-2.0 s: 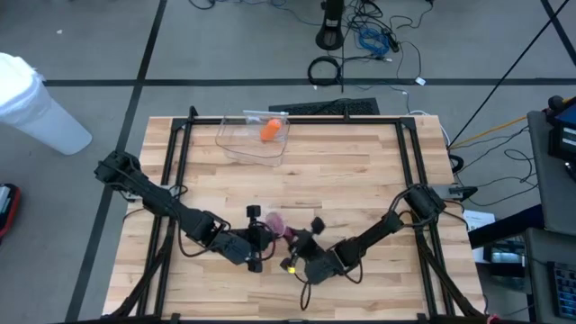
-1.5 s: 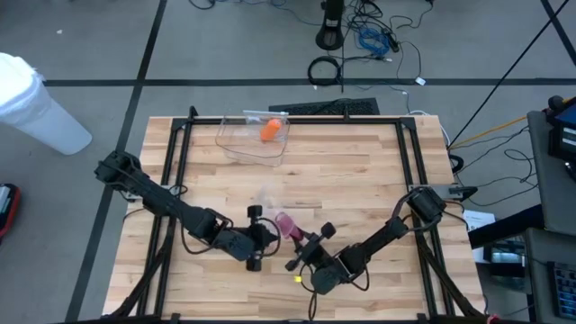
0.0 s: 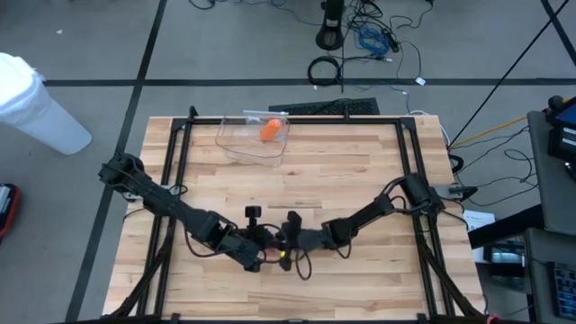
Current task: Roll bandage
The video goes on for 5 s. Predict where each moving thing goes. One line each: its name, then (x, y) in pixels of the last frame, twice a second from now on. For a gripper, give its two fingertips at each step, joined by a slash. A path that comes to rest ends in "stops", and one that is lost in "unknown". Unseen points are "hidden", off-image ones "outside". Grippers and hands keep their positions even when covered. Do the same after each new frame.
pink bandage roll: (272, 248) (275, 241) (278, 233) (281, 226) (283, 224) (286, 224) (288, 230) (289, 237) (288, 241) (287, 241) hidden
clear zip bag: (263, 235) (266, 230) (269, 225) (272, 221) (273, 221) (274, 221) (277, 225) (280, 232) (282, 239) (279, 248) (278, 257)
robot's left gripper: (274, 235)/(274, 236) (282, 238)/(282, 238) (282, 237)/(282, 237) (280, 239)/(280, 239) (282, 241)/(282, 241) (290, 237)/(290, 237) (289, 239)/(289, 240) (287, 239)/(287, 240) (288, 245)/(288, 246) (292, 251)/(292, 252) (293, 260)/(293, 260)
robot's right gripper: (265, 242)/(265, 239) (263, 246)/(264, 243) (273, 235)/(275, 232) (285, 229)/(288, 226) (287, 226)/(291, 223) (287, 233)/(291, 229) (288, 240)/(291, 235) (290, 247)/(294, 233) (289, 246)/(292, 236) (284, 242)/(286, 239) (282, 255)/(284, 248)

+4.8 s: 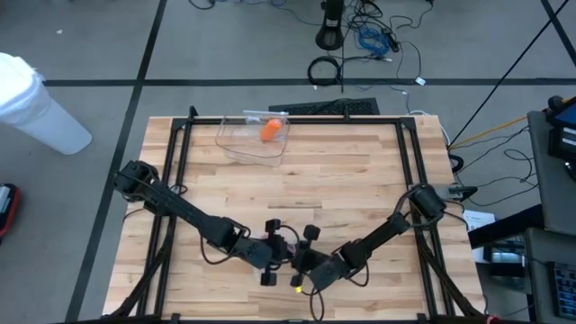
pink bandage roll: hidden hidden (296, 258) (296, 246) (297, 244) (295, 244) (292, 238) (289, 237) stops
clear zip bag: (275, 257) (283, 257) (289, 256) (291, 245) (292, 243) (289, 244) (287, 242) (284, 244) stops
robot's left gripper: (294, 254)/(294, 255) (294, 262)/(294, 263) (298, 264)/(298, 265) (294, 250)/(294, 251) (294, 245)/(294, 246) (293, 247)/(293, 247) (283, 231)/(283, 232) (292, 225)/(292, 228) (278, 239)/(278, 241) (269, 247)/(269, 249) (272, 240)/(273, 242)
robot's right gripper: (280, 248)/(281, 244) (288, 265)/(291, 252) (308, 270)/(313, 259) (321, 265)/(324, 252) (313, 248)/(316, 237) (306, 245)/(307, 238) (310, 234)/(310, 234) (316, 232)/(316, 230) (316, 252)/(315, 240) (308, 243)/(305, 234) (302, 243)/(300, 233)

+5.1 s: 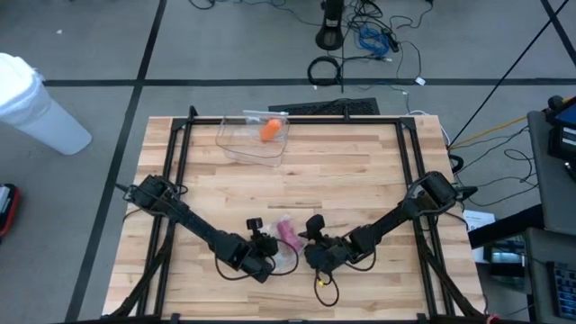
pink bandage roll: (287, 235) (282, 235) (277, 236) (288, 252) (286, 261) (282, 258) (281, 251) (282, 243) (285, 251) (296, 251) (311, 241)
clear zip bag: (282, 243) (277, 241) (273, 238) (284, 249) (282, 255) (279, 251) (278, 245) (277, 238) (281, 247) (292, 249) (306, 242)
robot's left gripper: (273, 239)/(273, 241) (273, 238)/(273, 240) (271, 240)/(271, 242) (250, 232)/(251, 234) (253, 239)/(254, 241) (264, 233)/(265, 236) (267, 235)/(268, 237) (269, 238)/(270, 241) (263, 236)/(264, 239) (244, 226)/(245, 228) (237, 227)/(239, 231)
robot's right gripper: (301, 243)/(299, 234) (296, 250)/(295, 245) (288, 247)/(288, 247) (301, 232)/(301, 232) (306, 261)/(305, 255) (295, 274)/(290, 262) (284, 269)/(281, 262) (282, 262)/(280, 256) (286, 252)/(286, 252) (299, 258)/(299, 258) (316, 238)/(316, 238)

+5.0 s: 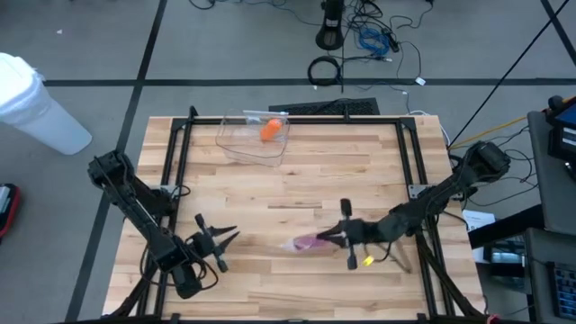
pink bandage roll: (311, 241) (313, 233) (314, 240) (314, 240) (314, 240) (314, 240) (316, 256) (320, 270) (323, 269) (322, 263) (321, 258)
clear zip bag: (306, 242) (311, 234) (313, 242) (313, 242) (313, 242) (313, 243) (313, 257) (316, 268) (320, 267) (321, 263) (320, 258)
robot's left gripper: (237, 227)/(239, 231) (263, 234)/(266, 241) (270, 235)/(271, 242) (271, 240)/(272, 247) (272, 242)/(272, 250) (271, 242)/(272, 249) (272, 241)/(272, 249) (276, 251)/(277, 259) (287, 245)/(287, 253) (298, 244)/(295, 262) (299, 244)/(296, 262)
robot's right gripper: (316, 238)/(316, 238) (322, 225)/(322, 225) (320, 244)/(320, 242) (308, 273)/(308, 269) (308, 268)/(303, 257) (304, 254)/(303, 249) (303, 254)/(303, 254) (320, 281)/(320, 281) (336, 267)/(336, 267) (335, 262)/(335, 262) (333, 260)/(333, 260)

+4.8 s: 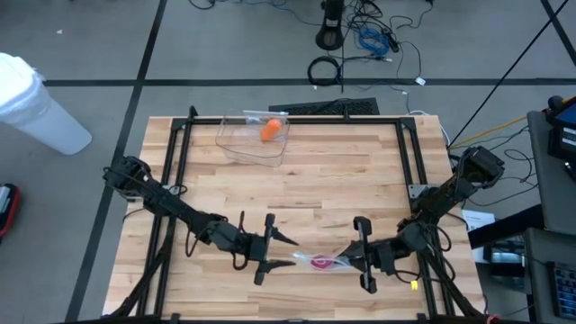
pink bandage roll: (322, 262) (318, 252) (314, 243) (309, 240) (307, 245) (306, 241) (302, 237) (300, 237) (299, 240) (296, 245) (289, 248)
clear zip bag: (321, 262) (318, 253) (314, 244) (311, 241) (309, 244) (306, 241) (304, 238) (302, 237) (301, 239) (297, 244) (291, 247)
robot's left gripper: (299, 244)/(296, 263) (302, 240)/(300, 252) (298, 246)/(298, 246) (295, 234)/(295, 234) (294, 237)/(294, 237) (295, 236)/(295, 236) (295, 233)/(295, 233) (296, 233)/(296, 233) (296, 235)/(296, 235) (293, 239)/(293, 239) (284, 242)/(284, 242)
robot's right gripper: (334, 262)/(334, 261) (332, 258)/(332, 258) (325, 242)/(325, 242) (328, 249)/(328, 239) (328, 246)/(329, 236) (298, 239)/(298, 229) (289, 241)/(289, 232) (291, 232)/(291, 232) (301, 232)/(301, 232) (309, 236)/(309, 236) (315, 242)/(315, 242)

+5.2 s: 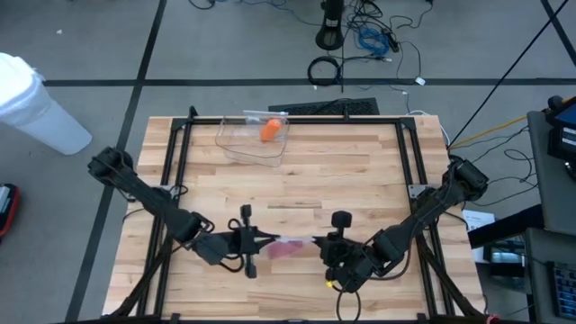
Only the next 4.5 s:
pink bandage roll: (284, 248) (290, 235) (284, 197) (276, 159) (270, 139) (267, 136) (267, 138) (263, 140) (262, 141) (260, 144)
clear zip bag: (288, 247) (291, 231) (283, 193) (273, 154) (268, 135) (265, 133) (265, 134) (262, 135) (260, 137) (256, 140)
robot's left gripper: (280, 238)/(280, 238) (275, 221)/(275, 221) (268, 179)/(268, 179) (251, 140)/(251, 140) (247, 115)/(247, 115) (245, 109)/(245, 109) (248, 115)/(248, 115) (243, 110)/(248, 114) (235, 110)/(240, 115) (219, 118)/(224, 122)
robot's right gripper: (316, 240)/(316, 240) (312, 221)/(312, 221) (298, 184)/(298, 184) (287, 145)/(287, 145) (283, 123)/(283, 123) (276, 118)/(276, 118) (283, 119)/(283, 118) (287, 113)/(291, 105) (283, 121)/(286, 114) (276, 149)/(276, 143)

